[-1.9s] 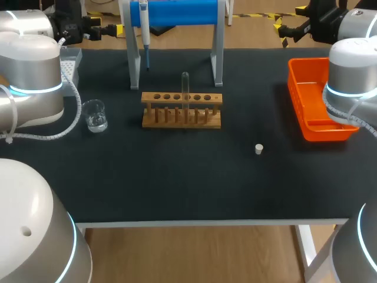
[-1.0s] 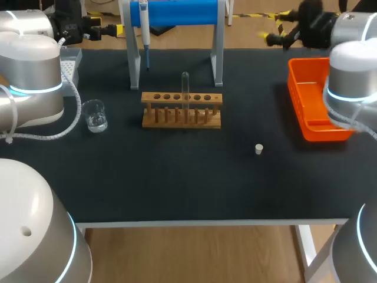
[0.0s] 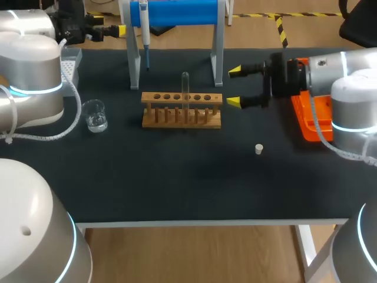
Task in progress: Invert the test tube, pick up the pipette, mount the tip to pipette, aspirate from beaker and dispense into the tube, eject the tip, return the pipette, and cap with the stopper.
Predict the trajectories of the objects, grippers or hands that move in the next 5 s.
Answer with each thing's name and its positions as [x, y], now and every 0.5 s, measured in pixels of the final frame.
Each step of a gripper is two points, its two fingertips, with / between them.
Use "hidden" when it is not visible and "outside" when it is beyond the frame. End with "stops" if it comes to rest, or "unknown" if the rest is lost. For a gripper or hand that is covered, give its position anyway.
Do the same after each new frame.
robot's left gripper: [106, 20]/[124, 28] [120, 43]/[135, 60] [134, 72]/[148, 91] [138, 70]/[150, 88] stops
robot's right gripper: [225, 100]/[227, 76] [226, 100]/[227, 76] [226, 100]/[227, 76] [226, 100]/[227, 76] [224, 101]/[224, 77] [202, 96]/[200, 74] [189, 94]/[184, 74] [183, 95]/[178, 75] [179, 92]/[177, 75] [177, 90]/[176, 79] [177, 89]/[177, 82]

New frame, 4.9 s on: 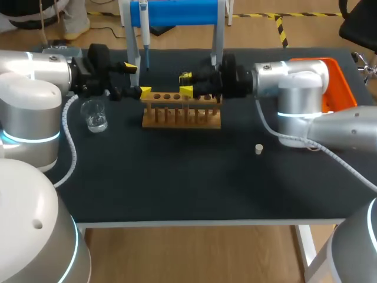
clear glass test tube: [186, 97] [187, 97] [187, 94] [186, 91] [187, 88] [188, 84] [190, 80] [193, 78] [197, 78] [202, 77] [205, 79]
robot's right gripper: [178, 89]/[177, 81] [179, 88]/[178, 83] [179, 85]/[179, 80] [178, 81]/[178, 77] [177, 77]/[176, 73] [176, 71]/[176, 67] [177, 67]/[177, 62] [185, 61]/[185, 57] [188, 62]/[188, 58] [195, 51]/[194, 51] [195, 50]/[194, 53]

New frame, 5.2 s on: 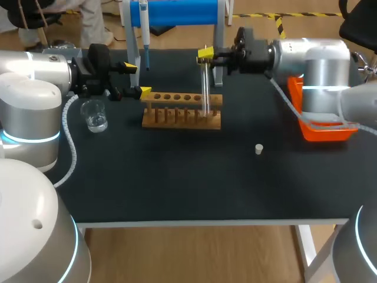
robot's left gripper: [138, 70]/[150, 88] [138, 70]/[150, 88] [138, 70]/[150, 88] [138, 70]/[150, 88] [138, 70]/[150, 88] [138, 70]/[150, 88] [145, 55]/[155, 83] [145, 57]/[149, 91] [152, 60]/[155, 94] [169, 59]/[171, 92] [173, 62]/[173, 95]
robot's right gripper: [196, 54]/[195, 59] [196, 61]/[195, 67] [196, 62]/[197, 68] [197, 60]/[197, 66] stops

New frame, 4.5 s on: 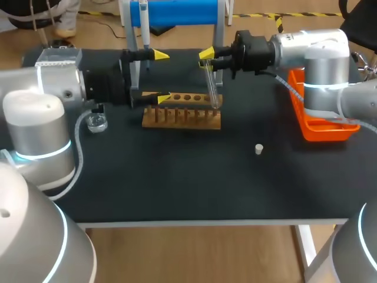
robot's left gripper: [169, 59]/[171, 92] [173, 62]/[173, 95] [189, 70]/[185, 98] [206, 74]/[203, 99] [218, 79]/[214, 103] [218, 78]/[214, 102] [221, 78]/[218, 100] [223, 82]/[220, 101] [223, 87]/[222, 97] [221, 91]/[220, 96] [221, 91]/[220, 96]
robot's right gripper: [197, 57]/[197, 63] [197, 57]/[197, 63] [197, 57]/[197, 63] [197, 57]/[197, 63] [197, 57]/[197, 63] [197, 57]/[197, 63] [197, 57]/[197, 63] [197, 57]/[197, 63] [197, 57]/[197, 63] [197, 57]/[197, 63] [198, 48]/[196, 72]

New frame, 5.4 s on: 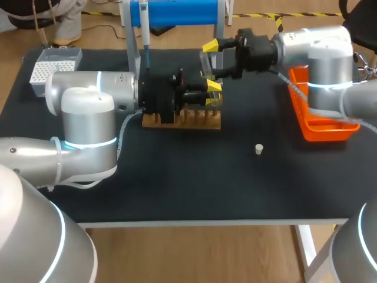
clear glass test tube: [209, 80] [209, 80] [209, 80] [209, 80] [209, 80] [207, 77] [204, 74] [205, 74] [203, 73] [196, 71] [195, 73]
robot's left gripper: [221, 91]/[221, 96] [221, 91]/[220, 96] [221, 91]/[221, 96] [221, 91]/[220, 96] [221, 91]/[220, 96] [221, 91]/[220, 96] [215, 79]/[215, 86] [212, 70]/[212, 78] [210, 61]/[211, 69] [204, 48]/[205, 54] [203, 52]/[204, 57]
robot's right gripper: [200, 50]/[199, 73] [221, 59]/[220, 68] [221, 77]/[222, 71] [224, 98]/[221, 78] [225, 102]/[221, 82] stops

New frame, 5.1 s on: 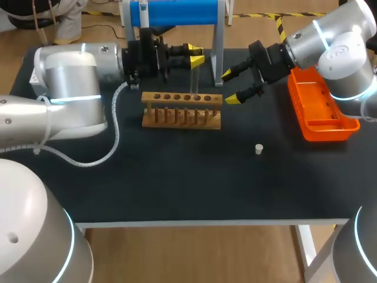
robot's right gripper: [225, 102]/[221, 82] [225, 102]/[221, 82] [225, 102]/[221, 82] [225, 102]/[221, 82] [225, 102]/[221, 82] [214, 106]/[213, 85] [208, 112]/[211, 91] [206, 117]/[212, 97] stops

